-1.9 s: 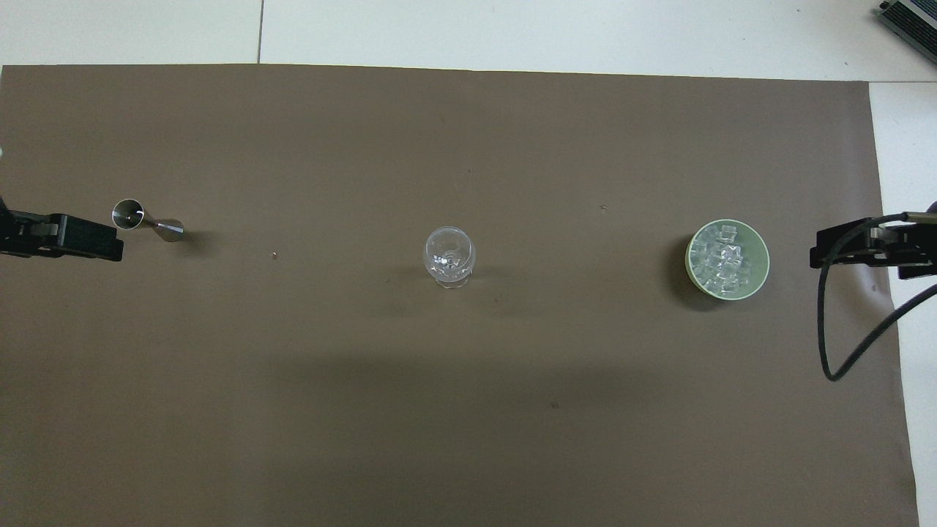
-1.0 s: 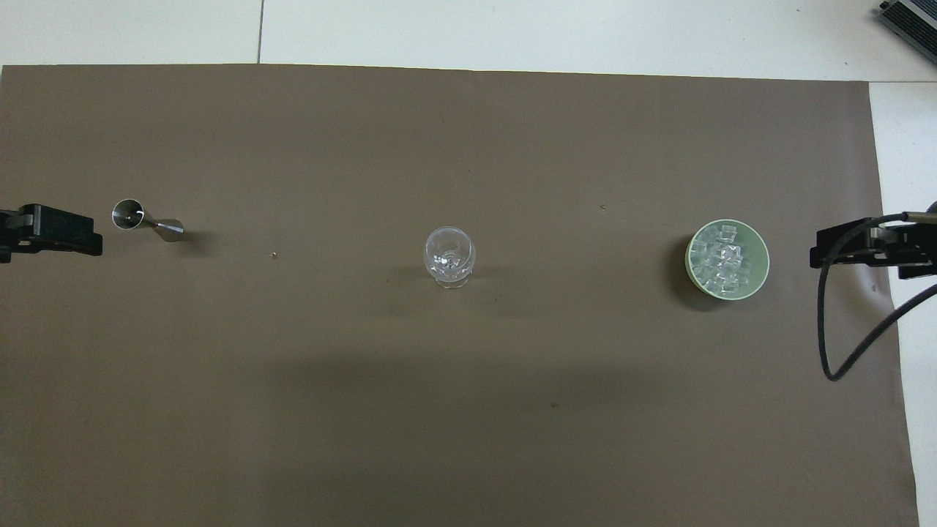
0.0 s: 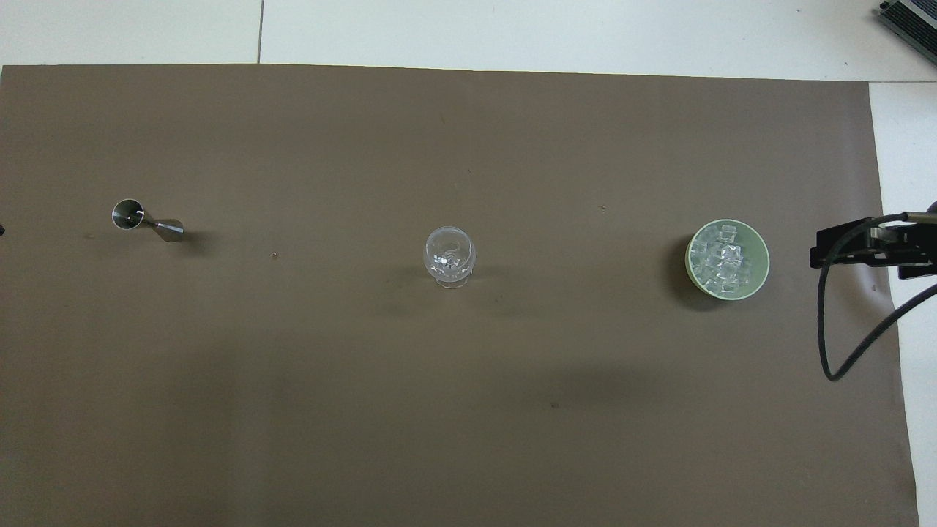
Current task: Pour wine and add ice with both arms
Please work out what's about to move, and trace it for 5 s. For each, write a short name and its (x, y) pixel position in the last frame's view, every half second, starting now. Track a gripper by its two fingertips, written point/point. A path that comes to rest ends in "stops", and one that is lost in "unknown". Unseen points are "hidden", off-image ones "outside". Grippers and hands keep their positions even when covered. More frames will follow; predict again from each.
robot's left gripper: outside outside outside (10, 223)/(45, 275) (47, 229)/(81, 273) (64, 234)/(97, 274) (79, 237)/(112, 276) (86, 237)/(119, 273) (104, 241)/(136, 275) (123, 238)/(154, 272) (133, 227)/(165, 262)

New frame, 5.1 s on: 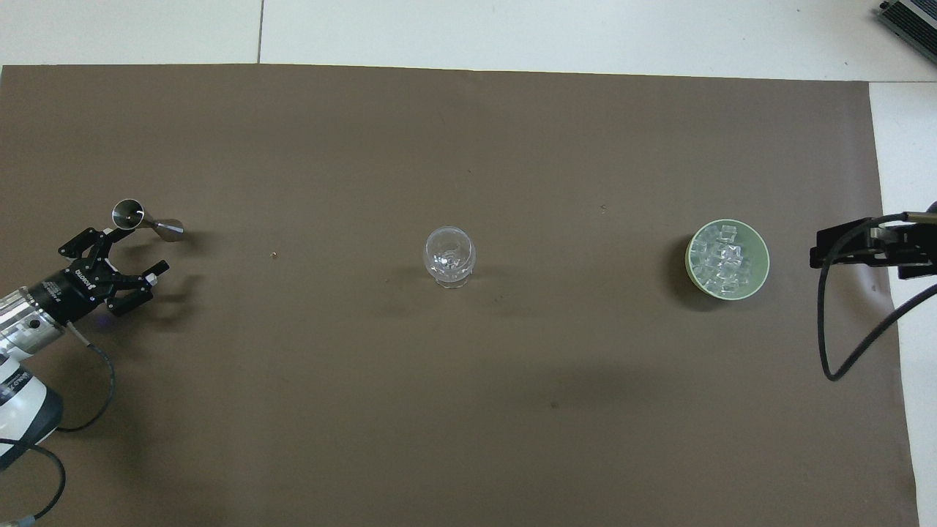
robot's left gripper: (132, 226)/(164, 261) (129, 221)/(163, 254) (132, 213)/(169, 246) (130, 211)/(167, 243) (138, 209)/(174, 238) (138, 207)/(172, 234) (140, 206)/(170, 228) (140, 205)/(168, 225) stops

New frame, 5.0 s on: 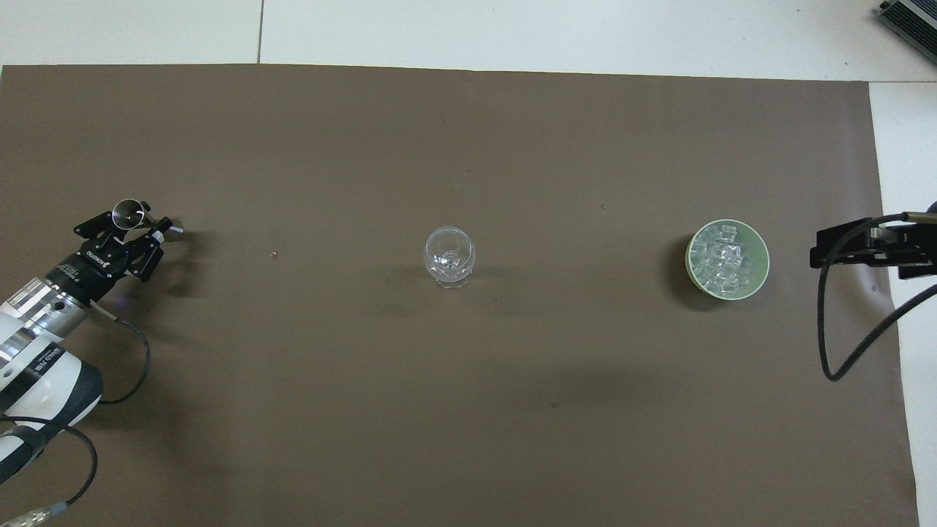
steel jigger: (148, 221) (148, 221) (146, 221) (145, 220) (145, 220) (145, 218) (145, 218) (145, 218) (146, 201) (166, 187) (199, 178)
robot's left gripper: (146, 204)/(166, 218) (147, 205)/(165, 217) (149, 205)/(164, 216) (151, 206)/(163, 214) (152, 207)/(163, 214) (153, 207)/(163, 214) (153, 207)/(163, 214) (151, 202)/(161, 209) (155, 189)/(165, 196) (175, 175)/(186, 183) (215, 165)/(226, 174)

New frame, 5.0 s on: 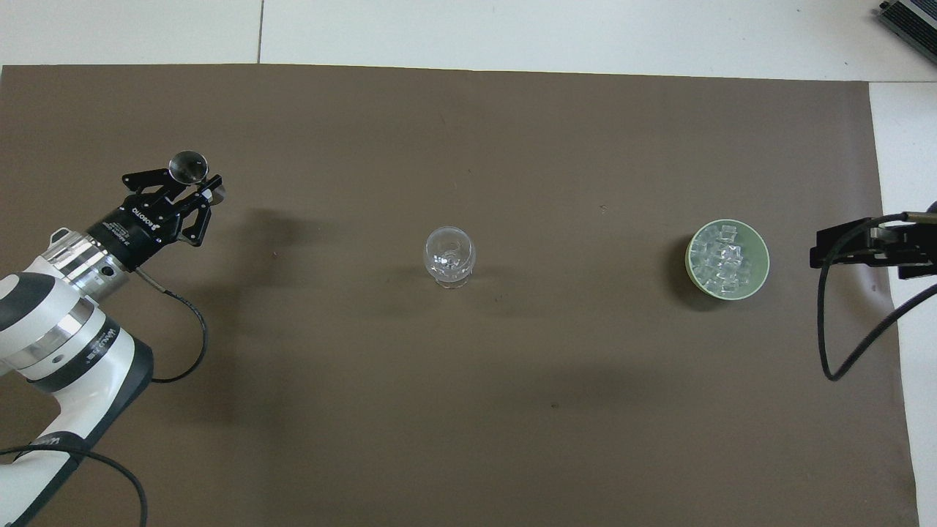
steel jigger: (198, 179) (226, 177) (296, 190) (346, 210) (369, 215) (387, 220) (395, 224) (399, 227) stops
robot's left gripper: (211, 166)/(222, 175) (263, 166)/(273, 176) (317, 183)/(327, 193) (355, 196)/(365, 206) (374, 198)/(383, 209) (388, 201)/(397, 212) (399, 211)/(407, 223) stops

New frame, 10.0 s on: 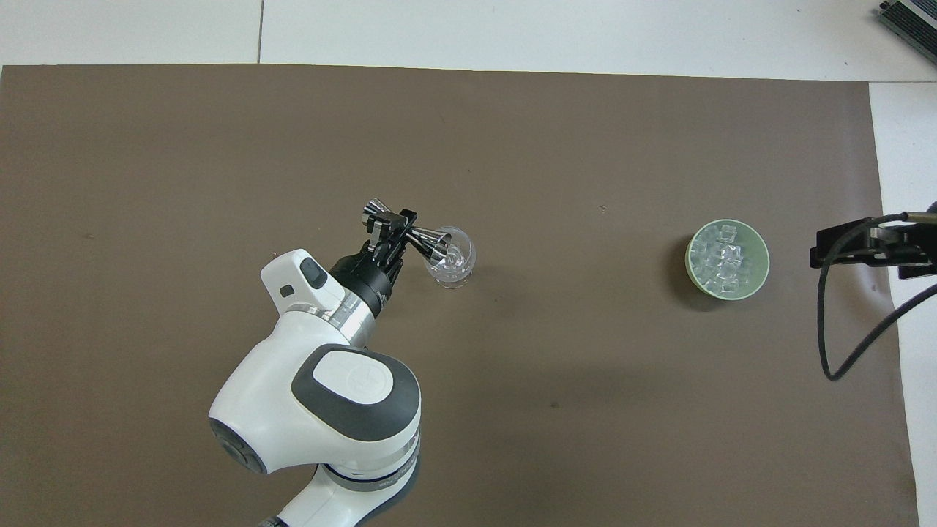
steel jigger: (407, 230) (405, 225) (403, 223) (403, 222) (403, 219) (406, 217) (407, 217) (402, 216) (371, 199) (299, 196) (193, 208)
robot's left gripper: (409, 210)/(408, 221) (408, 205)/(407, 216) (406, 203)/(404, 214) (407, 202)/(404, 213) (407, 199)/(404, 210) (410, 196)/(407, 207) (412, 198)/(408, 208) (378, 178)/(378, 190) (309, 171)/(313, 184) (242, 177)/(251, 189) (185, 184)/(198, 195)
robot's right gripper: (900, 268)/(816, 258) (900, 268)/(816, 258) (900, 268)/(816, 258) (900, 268)/(816, 258) (900, 268)/(816, 258) (900, 268)/(816, 258) (902, 269)/(818, 258) (897, 265)/(814, 257) (880, 249)/(800, 242) (843, 232)/(771, 234) (782, 216)/(723, 232)

